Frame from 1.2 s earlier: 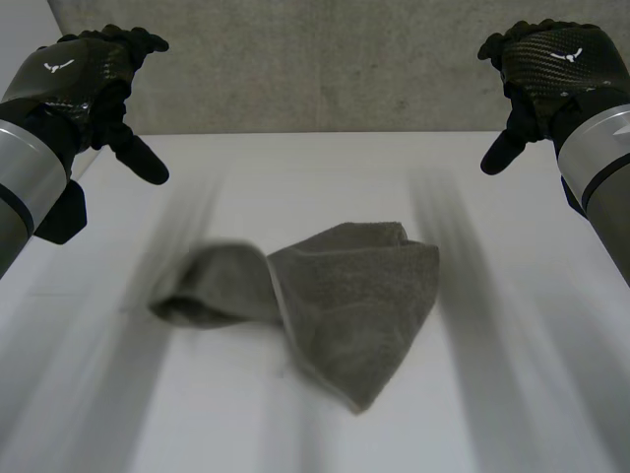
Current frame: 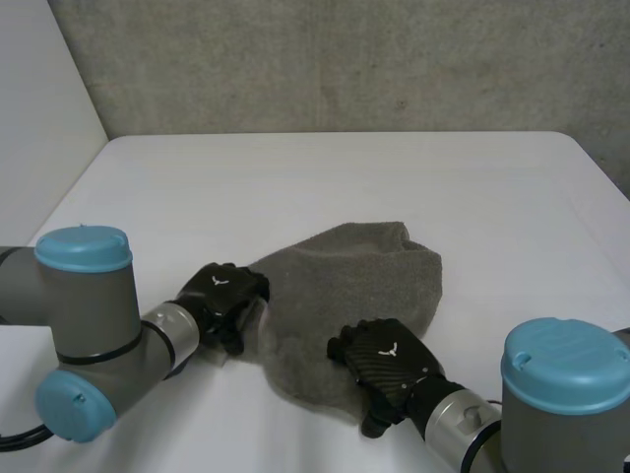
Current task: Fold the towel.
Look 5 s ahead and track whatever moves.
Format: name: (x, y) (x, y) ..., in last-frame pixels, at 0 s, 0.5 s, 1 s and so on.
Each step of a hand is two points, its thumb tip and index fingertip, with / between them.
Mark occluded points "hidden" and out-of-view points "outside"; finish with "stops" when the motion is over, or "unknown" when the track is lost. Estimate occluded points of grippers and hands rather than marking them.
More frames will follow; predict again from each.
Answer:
gray towel: (330, 310) (311, 251) (307, 229) (313, 232) (320, 236) (315, 236) (307, 235) (299, 235) (329, 234) (347, 204) (326, 114)
left hand: (237, 350)/(266, 294) (222, 206)/(237, 165) (223, 152)/(233, 121) (233, 160)/(246, 134) (244, 168)/(259, 147) (237, 174)/(252, 155) (226, 180)/(239, 161) (215, 185)/(226, 168) (209, 178)/(217, 159) (195, 160)/(202, 141) (164, 133)/(174, 114)
right hand: (369, 431)/(333, 353) (374, 238)/(352, 196) (378, 195)/(365, 155) (382, 252)/(373, 191) (386, 309)/(381, 227) (406, 300)/(401, 234) (430, 275)/(424, 233) (454, 250)/(447, 232) (466, 207)/(457, 186) (475, 162)/(463, 138) (470, 155)/(452, 119)

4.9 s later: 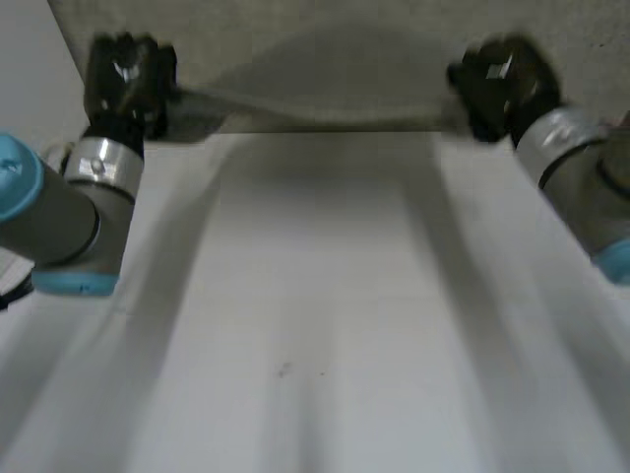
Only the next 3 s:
gray towel: (325, 85) (333, 231) (345, 235) (345, 235) (338, 231) (330, 238) (333, 254)
left hand: (161, 110)/(172, 93) (172, 222)/(183, 201) (159, 222)/(170, 201) (159, 224)/(170, 205) (159, 227)/(170, 207) (150, 250)/(160, 230) (135, 283)/(147, 264)
right hand: (472, 123)/(455, 89) (461, 285)/(439, 240) (490, 317)/(485, 264) (474, 312)/(469, 261) (477, 293)/(472, 256) (518, 265)/(510, 248) (551, 259)/(537, 244)

